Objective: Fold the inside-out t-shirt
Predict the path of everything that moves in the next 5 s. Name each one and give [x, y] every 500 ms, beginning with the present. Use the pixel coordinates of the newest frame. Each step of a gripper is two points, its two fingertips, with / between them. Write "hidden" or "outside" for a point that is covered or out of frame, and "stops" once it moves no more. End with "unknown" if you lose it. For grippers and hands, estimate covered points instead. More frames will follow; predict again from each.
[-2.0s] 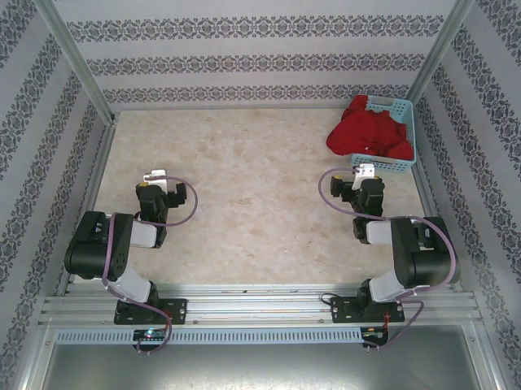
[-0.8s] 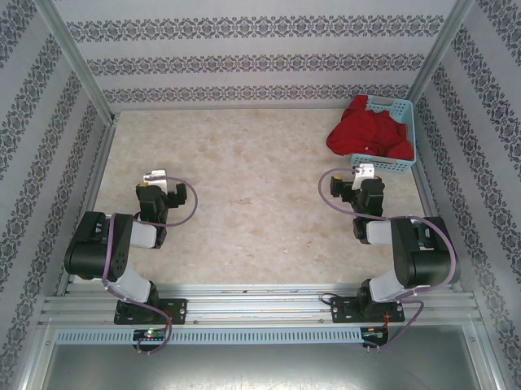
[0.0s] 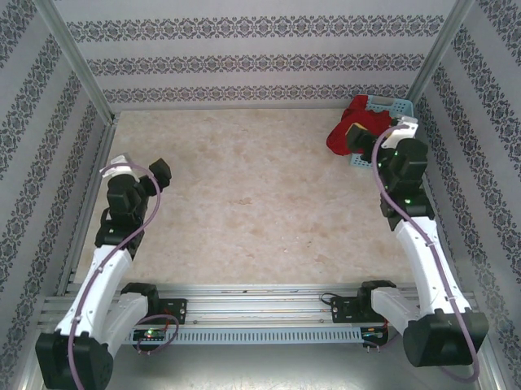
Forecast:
red t-shirt: [369, 132] [369, 132] [369, 132] [366, 130] [366, 130] [367, 130] [368, 127] [367, 114] [322, 128] [262, 160] [259, 181]
robot's left gripper: [131, 174]/[158, 161] [153, 190]/[176, 179] [165, 188]/[187, 180] [165, 187]/[187, 180] [165, 187]/[187, 179] [166, 185]/[187, 177] [167, 185]/[188, 177] [169, 185]/[189, 178] [170, 185]/[190, 178] [168, 192]/[189, 183] [195, 226]/[221, 224]
robot's right gripper: [355, 126]/[384, 134] [359, 125]/[382, 141] [366, 120]/[385, 137] [368, 125]/[384, 143] [373, 140]/[377, 146] [384, 125]/[384, 126] [388, 111]/[389, 112] [381, 80]/[382, 81] [334, 44]/[335, 44] [271, 102]/[272, 102] [296, 178]/[310, 183]

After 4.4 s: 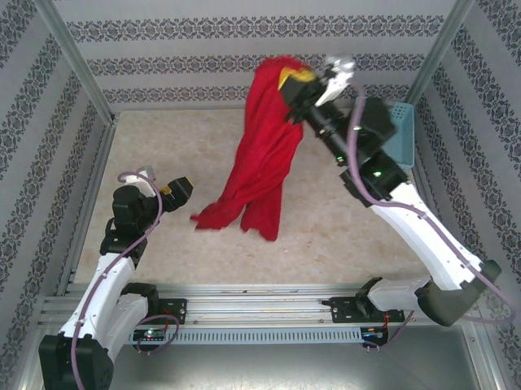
red t-shirt: [262, 156] [260, 177] [257, 198] [254, 214] [247, 206] [240, 199] [234, 196] [242, 204] [244, 206] [260, 208] [265, 208]
robot's left gripper: [169, 187]/[189, 180] [192, 219]/[217, 215] [199, 237]/[217, 236] [212, 207]/[212, 207] [178, 139]/[178, 139] [196, 205]/[196, 205] [192, 192]/[192, 192] [185, 237]/[185, 237] [179, 234]/[180, 234] [204, 180]/[204, 180] [174, 198]/[195, 192]
robot's right gripper: [286, 69]/[287, 69] [298, 178]/[304, 180] [302, 191]/[319, 197] [317, 184]/[318, 184] [346, 138]/[346, 138] [326, 207]/[327, 207] [303, 208]/[309, 209] [274, 167]/[296, 167] [266, 187]/[283, 186] [303, 217]/[319, 221] [270, 156]/[291, 158]

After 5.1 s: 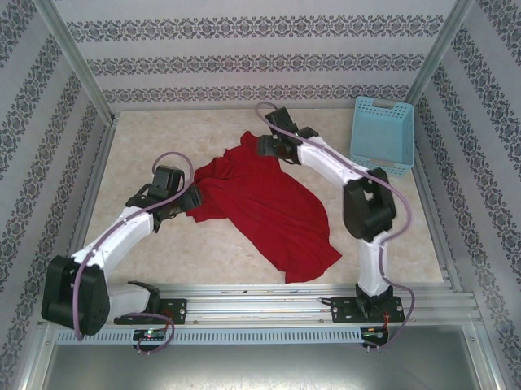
red t-shirt: [265, 208] [262, 209] [259, 211] [256, 211] [255, 212] [255, 212] [250, 194] [243, 164] [245, 167] [250, 196] [253, 206]
robot's left gripper: [176, 202]/[195, 196] [194, 204]/[200, 201] [176, 191]/[176, 191] [151, 201]/[161, 196] [158, 195]/[176, 187] [169, 196]/[177, 193] [162, 165]/[163, 165] [120, 129]/[120, 129] [89, 121]/[89, 121] [156, 113]/[156, 113] [175, 134]/[179, 133]
robot's right gripper: [264, 148]/[285, 150] [265, 155]/[275, 155] [319, 170]/[320, 170] [321, 194]/[333, 197] [300, 160]/[322, 164] [298, 168]/[311, 171] [317, 148]/[317, 148] [369, 107]/[370, 107] [417, 103]/[418, 103] [348, 97]/[349, 97] [318, 116]/[323, 117]

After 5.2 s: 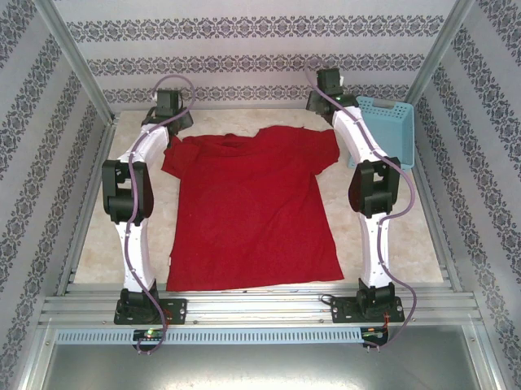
red t-shirt: [253, 208] [253, 208] [253, 203] [253, 192] [254, 180] stops
robot's left gripper: [170, 122]/[183, 117] [168, 158]/[188, 151] [193, 204]/[212, 198] [198, 173]/[216, 166] [198, 188]/[221, 184] [187, 229]/[210, 225] [183, 230]/[207, 226] stops
robot's right gripper: [316, 102]/[331, 106] [308, 146]/[328, 149] [290, 202]/[308, 204] [295, 173]/[311, 179] [286, 185]/[306, 186] [265, 244]/[283, 235] [269, 251]/[281, 242] [273, 245]/[281, 240] [274, 243]/[282, 238] [275, 239]/[282, 235] [279, 235]/[279, 235]

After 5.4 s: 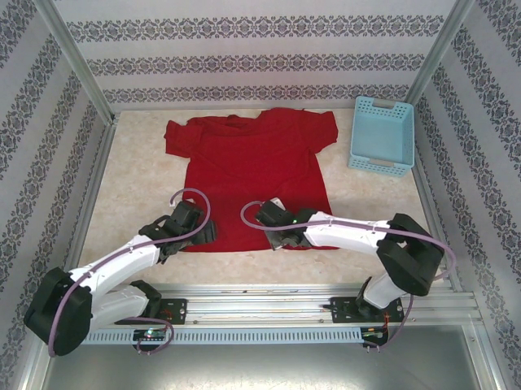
red t-shirt: [254, 180] [253, 180] [253, 180] [254, 180] [255, 179] [256, 177] [256, 174] [255, 170] [258, 169] stops
robot's left gripper: [185, 232]/[211, 229] [218, 226]/[244, 233] [230, 219]/[256, 227] [245, 204]/[251, 206] [250, 195]/[250, 196] [252, 188]/[252, 188] [249, 181]/[249, 181] [248, 167]/[248, 167] [253, 150]/[253, 150] [274, 151]/[274, 151] [283, 141]/[283, 141]
robot's right gripper: [279, 232]/[280, 232] [277, 219]/[278, 219] [279, 212]/[280, 212] [279, 214]/[280, 214] [270, 227]/[282, 223] [247, 245]/[260, 237] [244, 222]/[257, 215] [247, 191]/[266, 186] [251, 169]/[275, 171] [247, 162]/[272, 165] [252, 162]/[273, 162]

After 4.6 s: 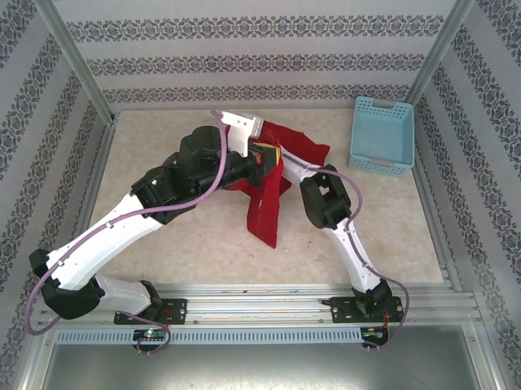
red t-shirt: [264, 168] [260, 171] [252, 181] [240, 202] [239, 208] [242, 208] [244, 209] [243, 211] [243, 212] [242, 211] [249, 209]
robot's left gripper: [278, 150]/[278, 150] [281, 139]/[281, 139] [236, 116]/[236, 116] [181, 143]/[181, 143] [180, 180]/[186, 178] [225, 190]/[247, 194] [228, 186]/[230, 185] [215, 190]/[215, 190] [227, 193]/[227, 193] [218, 188]/[219, 187] [208, 191]/[209, 190]
robot's right gripper: [248, 163]/[272, 166] [254, 162]/[273, 163] [268, 178]/[269, 178] [255, 198]/[255, 198] [256, 204]/[256, 203] [259, 195]/[259, 195] [272, 200]/[272, 199] [288, 222]/[295, 220] [265, 200]/[287, 193] [267, 200]/[269, 200] [291, 220]/[298, 219]

